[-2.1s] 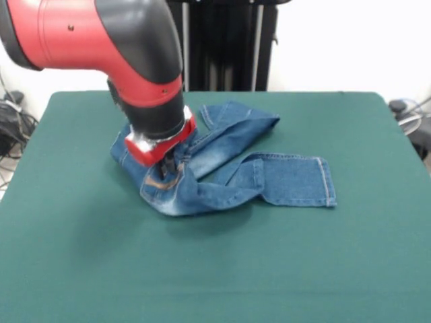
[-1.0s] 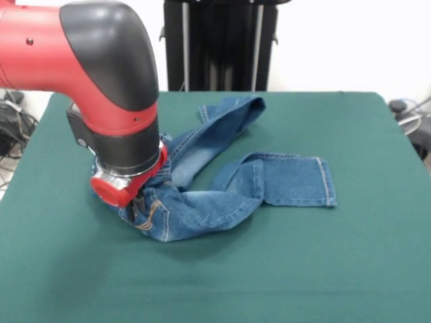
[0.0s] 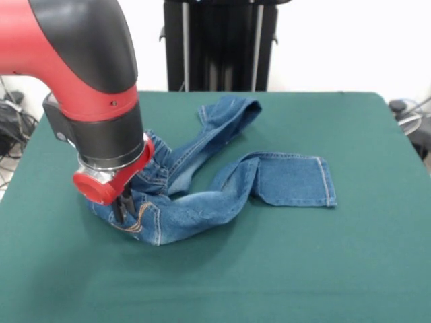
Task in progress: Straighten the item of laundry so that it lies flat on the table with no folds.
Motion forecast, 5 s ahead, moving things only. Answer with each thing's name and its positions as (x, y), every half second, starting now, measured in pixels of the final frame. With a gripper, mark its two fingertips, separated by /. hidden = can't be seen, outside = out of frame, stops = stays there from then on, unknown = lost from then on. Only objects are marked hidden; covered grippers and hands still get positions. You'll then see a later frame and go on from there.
robot gripper: (121, 223)/(132, 213) (132, 236)/(143, 221) (133, 248)/(152, 218) (133, 252)/(153, 222) (133, 234)/(152, 204) (117, 137)/(139, 110) outside (123, 13)/(152, 6) (131, 30)/(159, 25) (153, 63)/(177, 57) (164, 88)/(186, 83)

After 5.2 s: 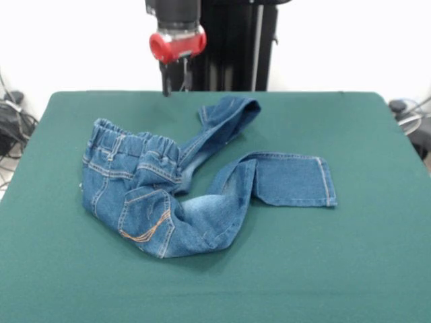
robot gripper: (167, 96)/(189, 90) (177, 115)/(198, 107) (183, 121)/(202, 111) (183, 121)/(203, 112) (184, 121)/(203, 112) (183, 120)/(202, 111) (178, 118)/(199, 107) (180, 124)/(201, 113) (180, 143)/(201, 130) (181, 153)/(201, 141) (181, 161)/(203, 149)

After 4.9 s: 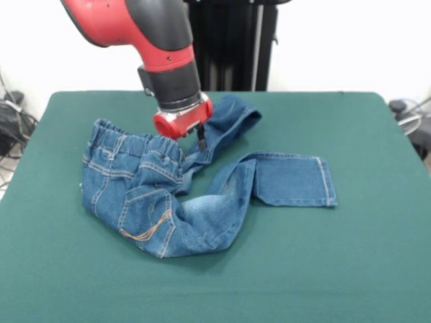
robot gripper: (181, 161)/(203, 149) (181, 161)/(203, 149) (187, 167)/(207, 157) (187, 167)/(207, 157) (188, 167)/(207, 155) (177, 171)/(196, 155) (159, 174)/(180, 156) (146, 178)/(168, 157) (139, 178)/(162, 157) stops

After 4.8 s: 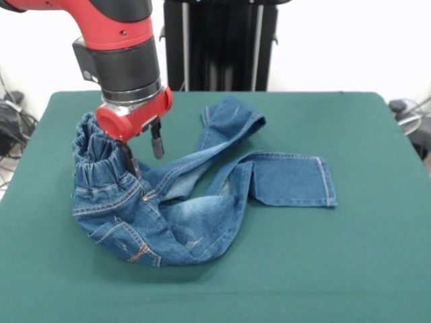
blue denim jeans: (187, 185) (185, 185) (182, 186) (179, 186) (178, 186) (173, 188) (172, 189) (165, 198) (162, 201) stops
robot gripper: (137, 178)/(160, 158) (133, 180)/(156, 159) (126, 182)/(150, 162) (120, 184)/(145, 164) (118, 184)/(143, 164) (108, 186)/(134, 167) (111, 197)/(137, 176) (89, 224)/(120, 201) (70, 238)/(103, 211) (45, 243)/(82, 215) (17, 240)/(60, 212)

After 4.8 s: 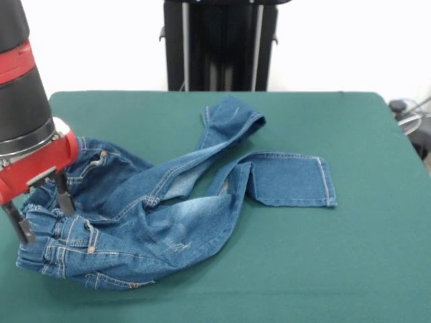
robot gripper: (29, 243)/(69, 215) (5, 236)/(50, 209) (11, 222)/(48, 199) (61, 197)/(96, 181) (92, 194)/(121, 179) (101, 194)/(126, 178) (100, 193)/(126, 179) (103, 192)/(125, 180) (115, 186)/(123, 182) stops

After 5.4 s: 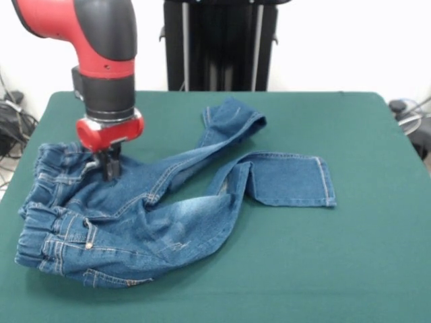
blue denim jeans: (158, 201) (143, 189) (138, 173) (133, 157) (127, 150) stops
robot gripper: (108, 180)/(116, 178) (61, 159)/(71, 157) (34, 135)/(43, 133) (26, 120)/(35, 117) (35, 114)/(43, 111) (23, 109)/(47, 104) (22, 106)/(49, 99) (22, 104)/(48, 96) (33, 81)/(60, 76) (72, 42)/(98, 36) (118, 40)/(142, 33)

